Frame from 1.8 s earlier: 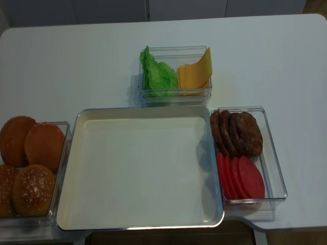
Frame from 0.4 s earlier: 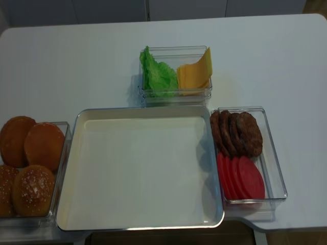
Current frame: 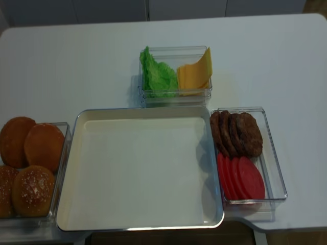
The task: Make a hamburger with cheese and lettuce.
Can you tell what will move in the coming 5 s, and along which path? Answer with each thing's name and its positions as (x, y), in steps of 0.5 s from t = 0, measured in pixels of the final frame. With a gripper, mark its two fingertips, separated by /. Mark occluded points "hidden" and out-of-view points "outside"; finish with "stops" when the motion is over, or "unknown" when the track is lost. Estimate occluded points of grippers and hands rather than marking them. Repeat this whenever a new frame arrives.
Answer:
black robot gripper: outside (5, 97)/(0, 95) (5, 117)/(0, 114) (8, 120)/(0, 116) (13, 122)/(0, 118) (15, 126)/(0, 122) (16, 132)/(0, 128) (21, 134)/(0, 130) (20, 134)/(0, 131) (17, 136)/(4, 132) (16, 137)/(3, 133)

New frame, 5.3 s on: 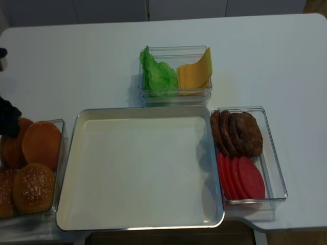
bottom hamburger bun: (16, 143) (12, 133) (0, 114) (35, 115) (70, 116) (106, 127) (129, 141) hidden hidden hidden hidden
black robot gripper: (15, 137)/(3, 134) (8, 128)/(0, 124) (0, 108)/(0, 104) (37, 110)/(33, 106) (73, 113)/(65, 107) (111, 126)/(101, 118) (137, 145)/(127, 136) (142, 152)/(134, 143) (144, 156)/(137, 146) (142, 160)/(135, 151) (140, 160)/(133, 151)

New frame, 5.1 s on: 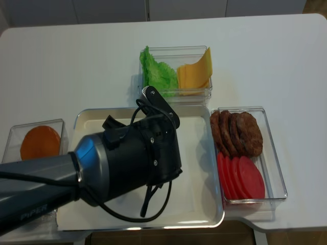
bottom hamburger bun: hidden hidden hidden hidden hidden hidden (141, 152) hidden (139, 160) stops
black robot gripper: (139, 160)/(133, 151) (142, 161)/(135, 151) (142, 161)/(136, 151) (143, 160)/(138, 150) (143, 159)/(138, 149) (143, 158)/(138, 149) (143, 159)/(139, 149) (145, 164)/(139, 152) (154, 169)/(139, 153) (156, 161)/(137, 149) (138, 140)/(118, 132)

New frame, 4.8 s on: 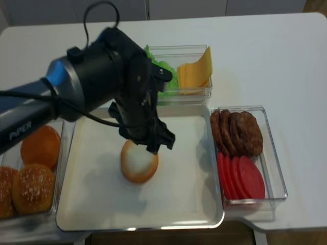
black robot gripper: (154, 154)/(134, 143) (120, 127)/(100, 122) (84, 149)/(67, 146) (48, 171)/(33, 169) (11, 193)/(0, 192) outside outside outside outside outside outside

